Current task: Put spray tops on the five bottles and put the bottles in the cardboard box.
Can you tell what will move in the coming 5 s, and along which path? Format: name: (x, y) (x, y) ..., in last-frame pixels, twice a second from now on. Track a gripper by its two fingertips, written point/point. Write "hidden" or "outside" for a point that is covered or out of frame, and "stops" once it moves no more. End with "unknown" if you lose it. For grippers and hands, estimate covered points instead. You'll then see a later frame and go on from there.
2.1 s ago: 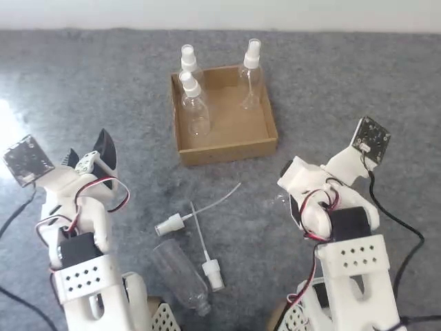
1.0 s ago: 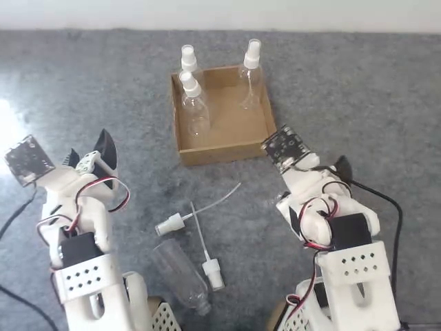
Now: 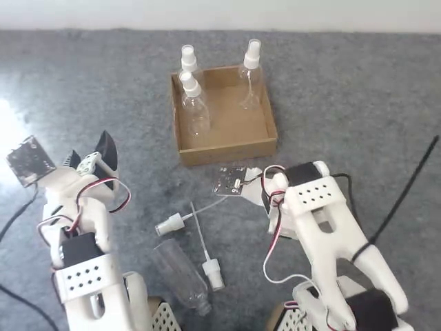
clear plastic bottle: hidden hidden hidden hidden hidden hidden hidden (320, 212) hidden (342, 219) (349, 222)
right gripper: (293, 228)/(310, 181) (293, 231)/(307, 185) (295, 224)/(319, 182) (295, 217)/(328, 182) (295, 220)/(315, 182) (303, 225)/(317, 185) (303, 224)/(317, 188) (300, 221)/(315, 190) (291, 210)/(308, 183) (307, 212)/(328, 188) (318, 222)/(335, 193)

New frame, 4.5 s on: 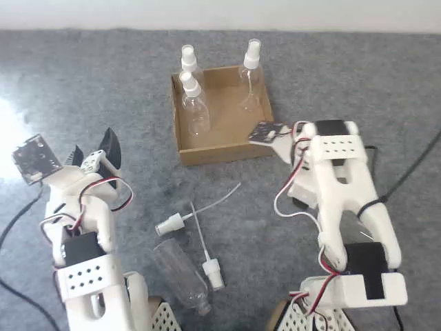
clear plastic bottle: (342, 219) (349, 222) (352, 223) (343, 221) (319, 216) hidden hidden (263, 185) (273, 178) (286, 169) (300, 161)
left gripper: (76, 145)/(109, 127) (76, 145)/(109, 127) (76, 145)/(109, 127) (76, 145)/(109, 127) (76, 145)/(109, 127) (76, 145)/(109, 127) (76, 145)/(109, 127) (76, 145)/(109, 127) (93, 146)/(128, 133) (122, 154)/(158, 150) (159, 173)/(194, 180)
right gripper: (307, 212)/(328, 188) (318, 222)/(335, 193) (324, 229)/(339, 198) (314, 229)/(329, 197) (284, 218)/(305, 191) (267, 207)/(292, 183) (252, 196)/(280, 174) (243, 185)/(273, 165) (251, 172)/(285, 159) (265, 156)/(300, 151) (281, 144)/(314, 143)

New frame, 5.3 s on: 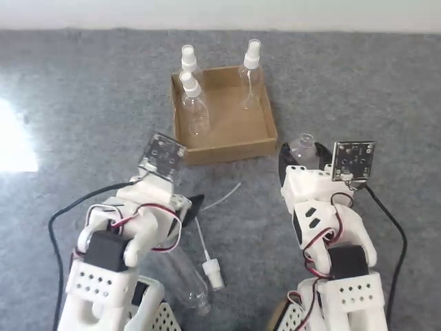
clear plastic bottle: (302, 160) (305, 159) (326, 155) (348, 150) stops
white spray top with tube: (208, 257) (208, 257) (208, 257) (208, 257) (208, 257) (211, 255) (215, 253) (216, 252) (216, 252) hidden hidden
left gripper: (172, 186)/(205, 195) (183, 194)/(209, 207) (186, 213)/(202, 233) (189, 231)/(194, 259) (204, 254)/(199, 280) (215, 261)/(206, 280) (224, 263)/(212, 275) (226, 264)/(216, 274) (226, 261)/(217, 271) (227, 253)/(221, 265) (228, 245)/(226, 259)
right gripper: (285, 143)/(318, 142) (288, 140)/(320, 141) (312, 135)/(344, 139) (335, 129)/(367, 137) (339, 128)/(371, 136) (338, 128)/(370, 136) stops

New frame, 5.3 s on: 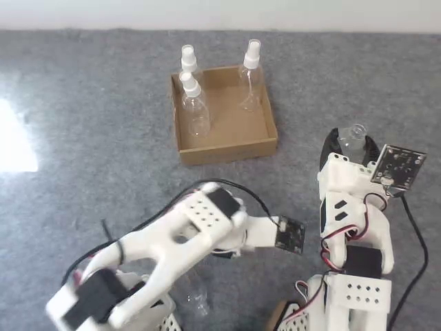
clear plastic bottle: (351, 148) (351, 148) (316, 148) (295, 155) (277, 164) (268, 174) (260, 177) stops
white spray top with tube: hidden hidden (225, 159) (198, 136) (180, 114) (184, 105) (206, 116) (220, 123) (229, 127) (232, 129) (233, 131)
left gripper: (229, 240)/(228, 256) (219, 197)/(222, 213) (215, 158)/(233, 169) (187, 128)/(213, 134) (165, 104)/(198, 105) (164, 97)/(203, 96) (183, 107)/(225, 108) (201, 112)/(240, 116) (212, 115)/(247, 120) (216, 117)/(249, 122) (218, 119)/(250, 124)
right gripper: (336, 128)/(367, 135) (336, 128)/(367, 135) (298, 132)/(331, 134) (276, 142)/(307, 139) (258, 153)/(288, 144) (246, 162)/(276, 148) (239, 166)/(268, 150) (236, 166)/(266, 150) stops

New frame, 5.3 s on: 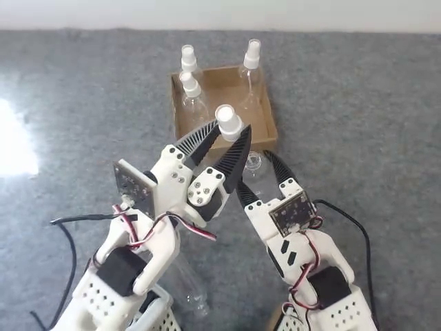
white spray top with tube: (234, 132) (247, 143) (250, 146) (253, 152) (254, 156) (255, 158) (256, 161) (253, 160) (255, 159) (259, 159) (264, 156)
left gripper: (219, 120)/(250, 125) (235, 132)/(263, 140) (237, 134)/(265, 143) (240, 138)/(267, 151) (240, 140)/(266, 153) (240, 142)/(264, 154) (240, 143)/(263, 156) (241, 140)/(257, 149) (244, 142)/(265, 155) (233, 145)/(261, 163) (205, 149)/(236, 165)
right gripper: (236, 167)/(264, 150) (236, 167)/(264, 150) (237, 166)/(266, 150) (238, 165)/(267, 146) (238, 164)/(267, 146) (238, 165)/(267, 146) (238, 165)/(267, 147) (236, 167)/(264, 149) (238, 166)/(266, 148) (241, 164)/(269, 147) (244, 160)/(275, 144)

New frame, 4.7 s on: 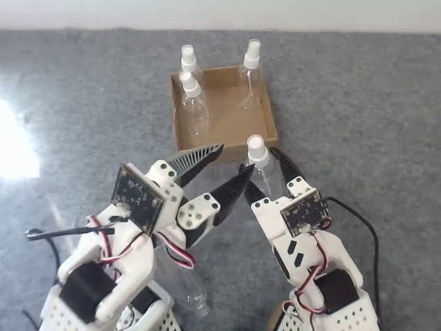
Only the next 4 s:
clear plastic bottle: (263, 176) (268, 172) (271, 155) (264, 138) (244, 142) (225, 150) (223, 151) (224, 147) (238, 126)
white spray top with tube: (260, 159) (266, 154) (271, 135) (272, 110) (252, 110) (234, 118) (240, 132) (244, 142) (253, 119)
left gripper: (224, 144)/(254, 164) (192, 153)/(224, 166) (190, 155)/(221, 166) (192, 156)/(230, 172) (194, 157)/(233, 174) (197, 158)/(234, 175) (195, 155)/(232, 173) (190, 153)/(228, 170) (187, 152)/(227, 167)
right gripper: (242, 163)/(270, 147) (246, 158)/(278, 142) (248, 139)/(285, 124) (245, 116)/(286, 105) (226, 120)/(267, 106) (209, 129)/(249, 113) (213, 138)/(251, 122) (215, 140)/(247, 122) (225, 116)/(265, 104)

